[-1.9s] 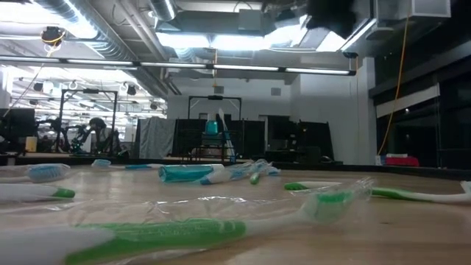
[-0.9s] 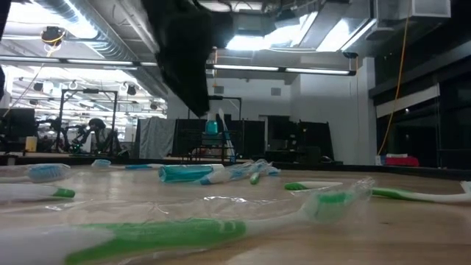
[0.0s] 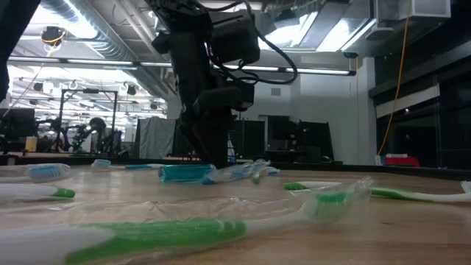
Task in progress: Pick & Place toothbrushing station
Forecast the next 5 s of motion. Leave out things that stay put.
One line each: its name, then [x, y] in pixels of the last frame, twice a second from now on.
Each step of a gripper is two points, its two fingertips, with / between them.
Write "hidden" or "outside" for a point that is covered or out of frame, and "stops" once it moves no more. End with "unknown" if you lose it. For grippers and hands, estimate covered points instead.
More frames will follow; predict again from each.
small teal mouthwash bottle: [191, 174] [189, 173] [208, 118] [195, 71] [206, 100] [208, 111] [209, 117] [210, 119] [208, 132] [205, 152] [204, 158]
green and white toothbrush: [258, 174] [264, 174] stops
robot's left gripper: [214, 173]/[221, 173] [213, 175]/[217, 175] [230, 116]/[234, 115] [195, 56]/[201, 55] [204, 91]/[210, 89] [204, 98]/[209, 96] [206, 107]/[211, 106] [205, 107]/[211, 106] [204, 108]/[210, 106] [208, 89]/[214, 88] [165, 83]/[170, 83]

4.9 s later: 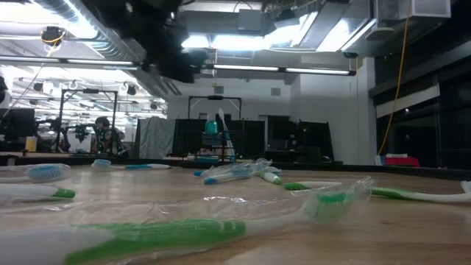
blue and white toothbrush: [132, 166] [132, 166] [132, 166] [135, 166] [137, 166] [149, 163] [163, 147] [168, 131] [188, 116] [204, 100] [215, 100]
robot's left gripper: [186, 81]/[191, 82] [115, 99]/[127, 96] [96, 131]/[109, 134] [101, 151]/[112, 159] [87, 168]/[97, 175] [104, 169]/[104, 169] [125, 123]/[125, 123] [156, 92]/[156, 92] [176, 75]/[176, 75] [193, 66]/[193, 66] [213, 60]/[213, 60]

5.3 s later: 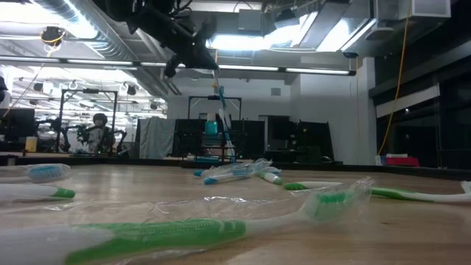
blue and white toothbrush: [222, 100] [222, 102] [226, 106] [225, 115] [228, 120] [233, 124] [232, 129] [231, 133] [230, 137] stops
robot's left gripper: [217, 69]/[217, 69] [215, 69]/[215, 69] [220, 77]/[220, 77] [220, 82]/[220, 82] [229, 88]/[229, 88] [233, 89]/[233, 89] [232, 94]/[232, 94] [234, 98]/[235, 96] [232, 91]/[239, 84] [212, 66]/[219, 61] [226, 113]/[235, 108]

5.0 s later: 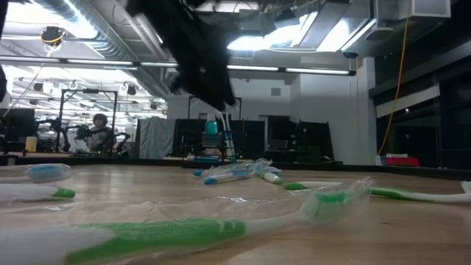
plastic-wrapped blue toothbrush: [235, 174] [235, 174] [234, 174] [233, 174] [237, 139] [240, 104] [239, 87] [233, 98] [233, 109] [232, 119] [230, 128]
robot's left gripper: [226, 113]/[235, 108] [257, 132]/[269, 125] [257, 157]/[268, 152] [250, 166]/[261, 163] [265, 133]/[265, 133] [254, 63]/[254, 63] [234, 68]/[234, 68] [231, 70]/[231, 70] [233, 79]/[233, 79] [240, 91]/[240, 91] [237, 97]/[237, 97]

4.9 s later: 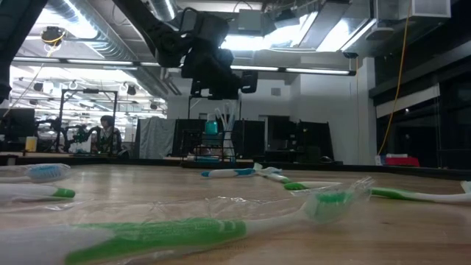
blue and white toothbrush: [240, 172] [240, 172] [240, 172] [240, 172] [240, 172] [240, 172] [240, 172] [240, 172] [239, 171] [240, 151] [252, 82]
robot's left gripper: [237, 97]/[237, 97] [238, 95]/[239, 95] [234, 99]/[235, 99] [230, 100]/[236, 99] [246, 76]/[253, 73] [260, 123]/[268, 119] [270, 146]/[277, 145] [273, 162]/[280, 163] [267, 173]/[275, 173] [275, 170]/[276, 170] [267, 46]/[268, 46]

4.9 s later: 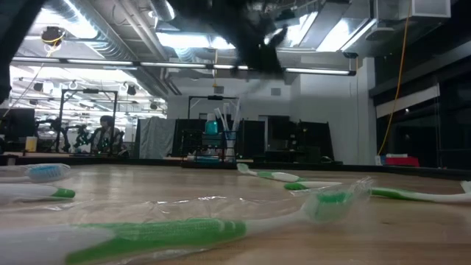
blue and white toothbrush: [259, 85] [226, 68] [227, 85] [228, 99] [228, 112] [229, 124] [229, 131] stops
robot's left gripper: [280, 72]/[281, 72] [227, 45]/[228, 44] [227, 65]/[228, 64] [231, 71]/[232, 70] [230, 83]/[231, 83] [229, 89]/[233, 88] [229, 84]/[237, 83] [233, 61]/[242, 63] [121, 67]/[120, 59] [57, 116]/[44, 112] [43, 182]/[28, 189]

